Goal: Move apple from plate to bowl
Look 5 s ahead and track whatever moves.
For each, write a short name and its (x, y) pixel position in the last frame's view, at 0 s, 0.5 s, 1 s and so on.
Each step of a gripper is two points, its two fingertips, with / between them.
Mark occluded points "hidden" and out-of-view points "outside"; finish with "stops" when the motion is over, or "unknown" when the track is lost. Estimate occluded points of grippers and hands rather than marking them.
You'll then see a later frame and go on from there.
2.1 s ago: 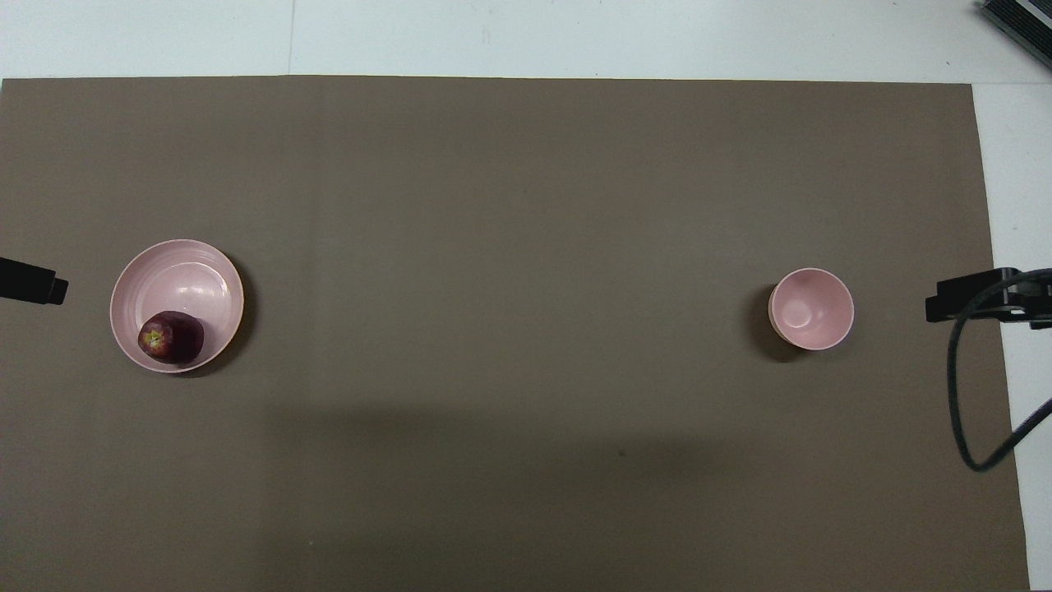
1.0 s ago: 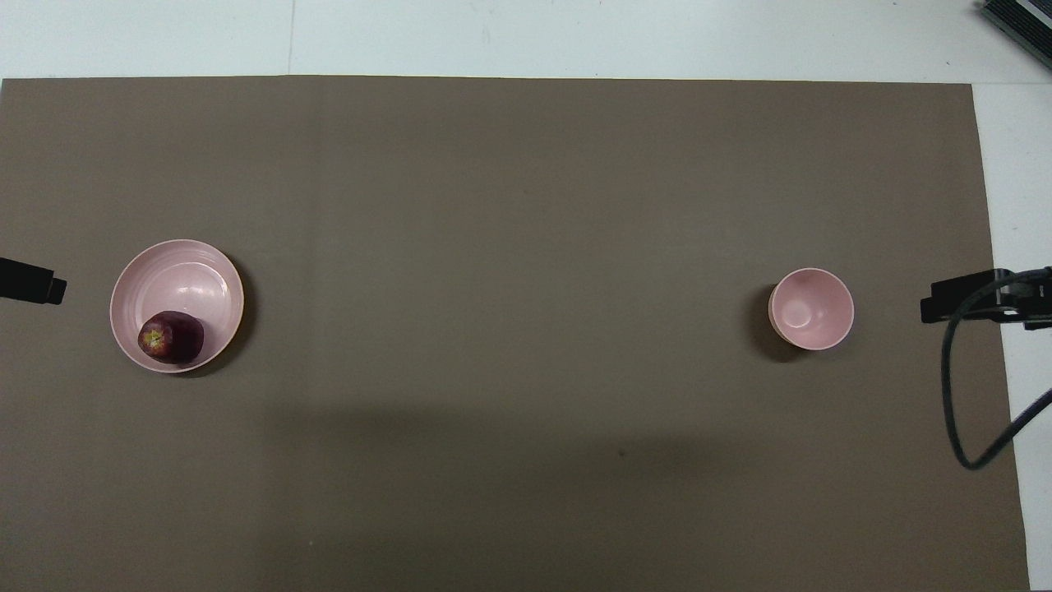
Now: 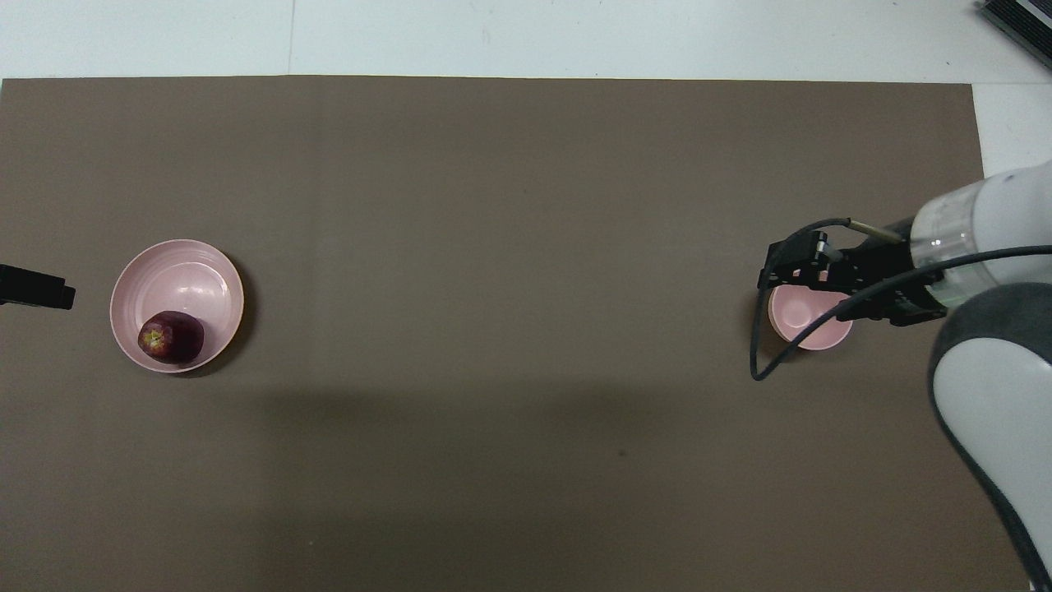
dark red apple: (171, 337) (171, 337) (171, 337) (169, 337) (165, 324) (192, 295) (267, 276) (340, 286) (370, 295) (385, 295) (391, 293)
robot's left gripper: (59, 293)/outside (129, 298)/(55, 291) (178, 322)/(115, 314) (176, 338)/(122, 330) (171, 331)/(133, 325) (192, 285)/(155, 278) (275, 261)/(245, 259) (335, 273)/(312, 277) (366, 281)/(344, 288) (384, 280)/(360, 290) (392, 276)/(367, 287)
robot's right gripper: (839, 310)/(766, 281) (727, 323)/(669, 279) (612, 339)/(570, 279) (555, 318)/(534, 248) (524, 311)/(514, 238) (499, 275)/(511, 198) (471, 281)/(488, 206) (401, 319)/(424, 245) (386, 329)/(410, 258) (384, 332)/(406, 261) (389, 323)/(408, 263)

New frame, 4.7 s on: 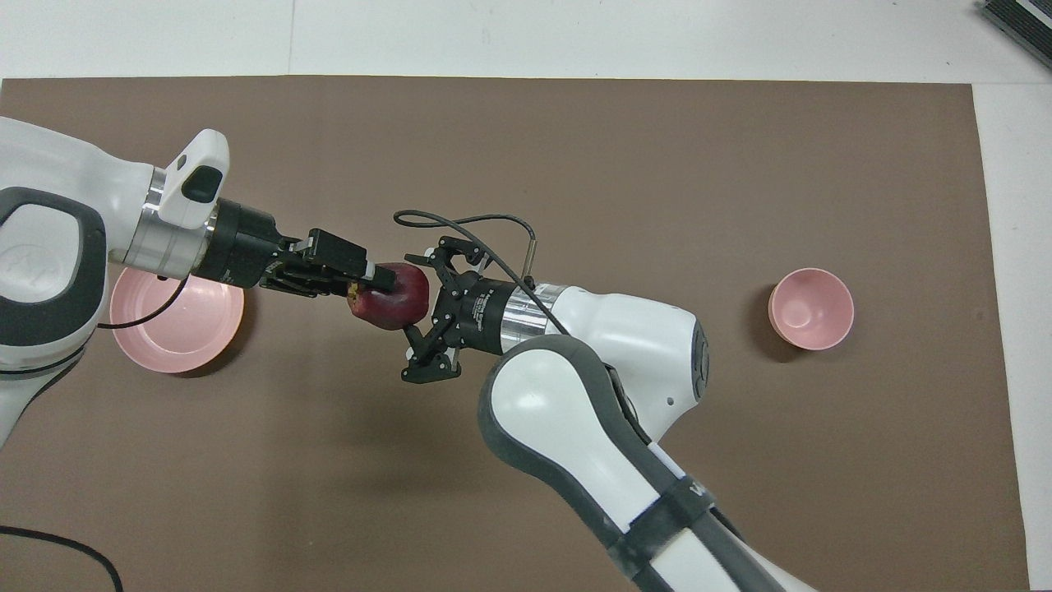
dark red apple: (390, 294) (392, 292) (393, 291) (397, 288) (399, 286) (401, 286) (410, 294) (450, 306) (542, 314) (701, 327) (787, 335)
robot's left gripper: (388, 279)/(364, 290) (393, 275)/(368, 288) (393, 276)/(368, 288) (433, 279)/(384, 292) (436, 279)/(385, 290) (435, 278)/(384, 289) (403, 263)/(352, 276) (320, 262)/(255, 261) (275, 265)/(203, 258) (209, 232)/(124, 222) (100, 228)/outside
robot's right gripper: (387, 329)/(408, 261) (390, 319)/(407, 263) (390, 319)/(407, 263) (392, 311)/(409, 256) (394, 309)/(410, 255) (394, 311)/(409, 256) (403, 315)/(415, 261) (455, 330)/(449, 281) (556, 318)/(530, 278) (725, 324)/(679, 301) (807, 323)/(758, 309)

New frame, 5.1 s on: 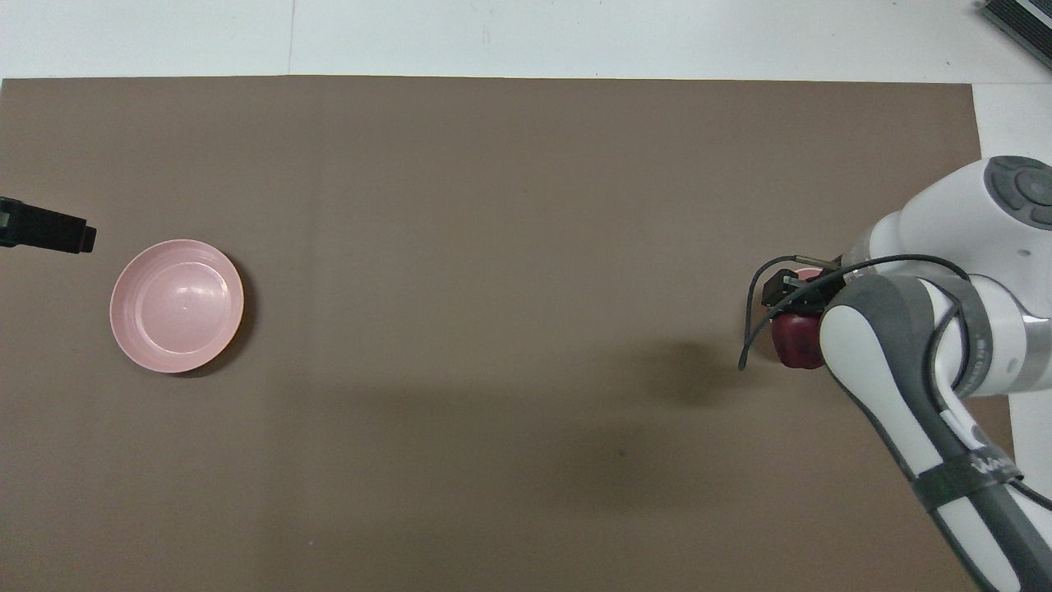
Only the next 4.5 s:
dark red apple: (802, 337) (827, 341) (837, 324) (822, 309) (807, 307) stops
robot's left gripper: (84, 232)/outside (66, 266)/outside (61, 271)/outside (49, 270)/outside stops
robot's right gripper: (819, 324)/(770, 311) (850, 327)/(800, 317) (859, 316)/(810, 310) (837, 285)/(792, 279) (838, 293)/(782, 286) (873, 279)/(806, 271) (998, 310)/(906, 299) (974, 331)/(878, 318) (1007, 324)/(910, 308) (1017, 319)/(921, 305)

